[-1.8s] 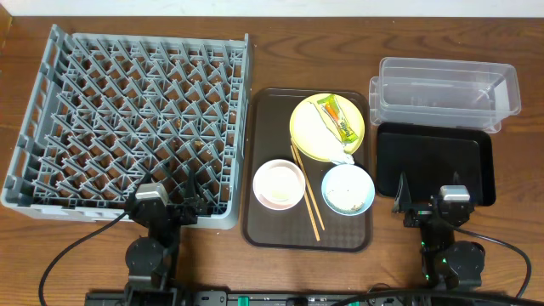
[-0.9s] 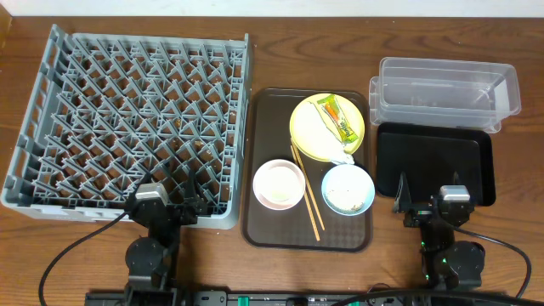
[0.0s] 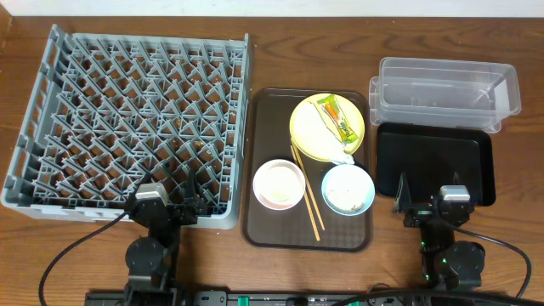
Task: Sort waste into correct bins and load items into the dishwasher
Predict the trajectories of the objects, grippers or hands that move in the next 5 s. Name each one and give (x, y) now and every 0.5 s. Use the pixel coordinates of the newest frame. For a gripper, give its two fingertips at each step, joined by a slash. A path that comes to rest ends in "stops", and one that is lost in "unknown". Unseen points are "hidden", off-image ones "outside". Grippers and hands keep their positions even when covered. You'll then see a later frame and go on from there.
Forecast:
white paper napkin: (326, 133) (326, 133) (326, 133) (326, 133) (326, 133) (326, 133) (322, 136) (338, 98) (427, 88) (423, 102) (422, 105)
robot's left gripper: (151, 174)/(193, 172) (148, 180)/(191, 176) (146, 183)/(190, 179) (147, 185)/(192, 181) stops
robot's right gripper: (404, 173)/(453, 174) (407, 168)/(455, 170) (397, 134)/(444, 133) (386, 114)/(431, 110) (343, 112)/(384, 100) (308, 134)/(335, 122) (315, 145)/(330, 140) (344, 101)/(344, 101) (437, 78)/(438, 80) (387, 47)/(416, 66) (320, 112)/(351, 107)

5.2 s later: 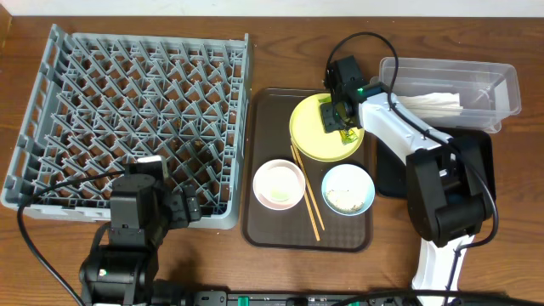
green snack wrapper: (337, 119) (343, 94) (450, 99) hidden (468, 112) stops
light blue bowl: (348, 190) (348, 190) (348, 190) (348, 190) (348, 190) (348, 190) (347, 189) (346, 187) (358, 167) (389, 153) (412, 148)
rice food scraps: (347, 196) (347, 196) (347, 196) (347, 196) (347, 196) (347, 196) hidden hidden hidden (408, 154) (412, 156)
robot's right gripper: (329, 120)/(346, 117) (353, 87)/(353, 87) (447, 62)/(460, 89) (386, 91)/(416, 103) (336, 164)/(365, 161) (315, 204)/(336, 198) (322, 200)/(327, 198) (325, 198)/(325, 198) (335, 154)/(335, 154) (384, 137)/(384, 137) (405, 135)/(405, 135)

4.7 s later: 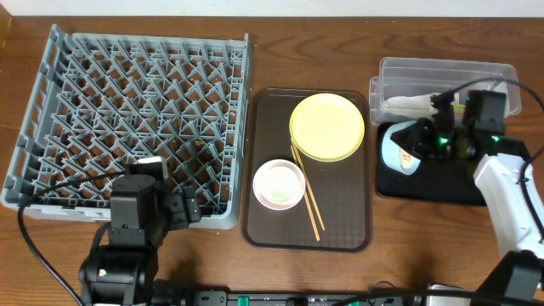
light blue bowl: (402, 147) (420, 148) (439, 149) (454, 150) (426, 144) (387, 130) (346, 114) (340, 119) (334, 124) stops
rice food scraps: (408, 154) (416, 157) (424, 161) (431, 164) stops
white cup: (279, 184) (279, 184) (279, 184) (279, 184) (279, 184) (279, 184) (279, 184) (279, 184) (279, 184) (280, 184) (285, 166)
robot's right gripper: (394, 136)/(394, 136) (412, 133)/(412, 133) (436, 135)/(436, 135) (473, 140)/(473, 140) (441, 133)/(441, 133) (402, 115)/(402, 115) (330, 119)/(330, 119) (313, 139)/(313, 139) (303, 139)/(320, 131) (286, 175)/(299, 166) (297, 181)/(297, 181)

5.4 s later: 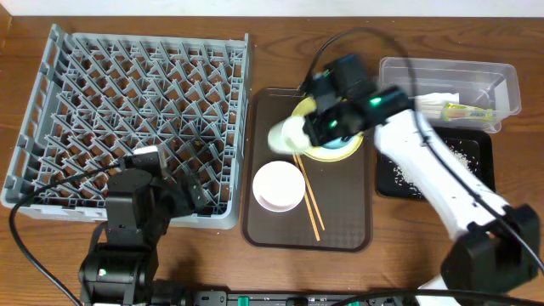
white cup: (291, 136) (293, 101) (280, 119) (265, 138) (264, 138) (261, 142) (256, 141) (235, 137) (175, 143) (160, 161) (163, 169)
robot's left gripper: (157, 174)/(200, 169) (218, 122)/(249, 138) (250, 123)/(266, 154) (256, 126)/(267, 165) (256, 126)/(266, 165) (257, 127)/(266, 164) (258, 131)/(265, 161) (223, 132)/(242, 138) (147, 156)/(175, 145) (143, 170)/(170, 156) (143, 177)/(179, 158)
robot's right gripper: (307, 126)/(307, 126) (307, 100)/(307, 100) (289, 115)/(289, 115) (271, 133)/(271, 133) (270, 135)/(270, 135) (265, 140)/(265, 140) (265, 141)/(264, 139) (317, 112)/(325, 113) (357, 132)/(371, 130) (376, 123)/(394, 120) (368, 128)/(405, 121)

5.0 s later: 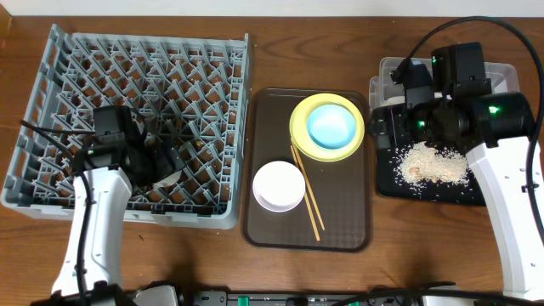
pale pink bowl: (279, 185) (279, 185) (277, 185) (275, 184) (252, 156) (228, 127) (207, 106) (196, 117) (191, 127) stops
robot's left gripper: (143, 177)/(179, 158) (203, 142)/(245, 141) (275, 174)/(310, 187) (290, 200)/(299, 204) (298, 171)/(300, 171) (236, 95)/(238, 95) (214, 99)/(214, 99) (191, 101)/(191, 99) (171, 110)/(178, 97) (152, 114)/(165, 97) (181, 97)/(213, 89)
robot's right gripper: (368, 128)/(405, 121) (384, 116)/(432, 120) (402, 110)/(448, 124) (402, 110)/(448, 125) (402, 111)/(448, 126) (402, 112)/(448, 127) (402, 113)/(448, 128) (402, 113)/(448, 128) (402, 114)/(448, 128) (402, 116)/(449, 130) (432, 127)/(483, 144)

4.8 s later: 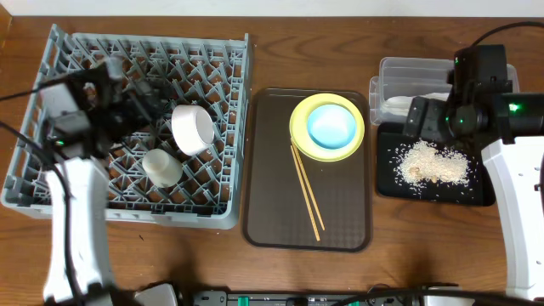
light blue bowl: (331, 127) (331, 127) (331, 127) (327, 130) (318, 132) (302, 129) (281, 92) (237, 58) (220, 61) (201, 65) (188, 77)
yellow plate: (327, 127) (327, 127) (327, 127) (327, 127) (324, 129) (316, 134) stops
robot's left gripper: (151, 100)/(177, 87) (233, 80)/(270, 83) (310, 107)/(342, 123) (327, 143)/(349, 162) (324, 150)/(331, 156) (328, 151)/(329, 152) (308, 100)/(309, 100) (242, 48)/(243, 49) (211, 43)/(211, 43) (193, 52)/(193, 51) (151, 72)/(150, 52)
robot's right gripper: (413, 123)/(462, 137) (462, 132)/(511, 157) (469, 133)/(515, 162) stops

